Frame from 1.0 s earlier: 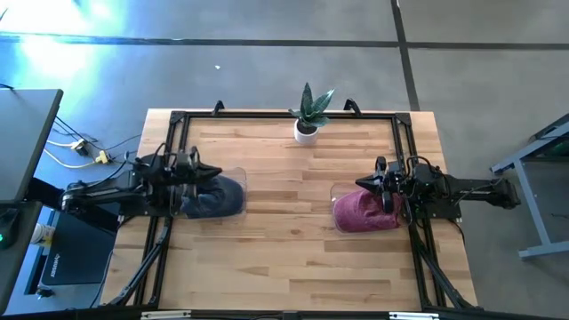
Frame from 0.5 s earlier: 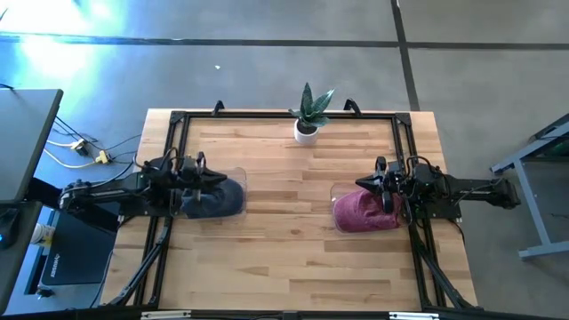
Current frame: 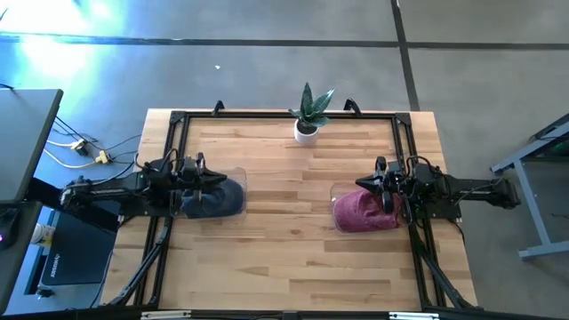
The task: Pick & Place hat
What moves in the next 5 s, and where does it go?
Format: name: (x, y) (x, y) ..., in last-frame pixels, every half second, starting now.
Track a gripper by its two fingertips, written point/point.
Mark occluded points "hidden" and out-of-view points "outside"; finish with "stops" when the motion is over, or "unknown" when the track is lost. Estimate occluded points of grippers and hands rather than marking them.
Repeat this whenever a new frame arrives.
robot's left gripper: (227, 178)/(227, 178) (226, 190)/(226, 190) stops
robot's right gripper: (356, 182)/(356, 182) (355, 182)/(355, 182) (355, 182)/(355, 182) (355, 183)/(355, 182) (358, 194)/(358, 194) (361, 191)/(361, 191) (358, 180)/(358, 180) stops

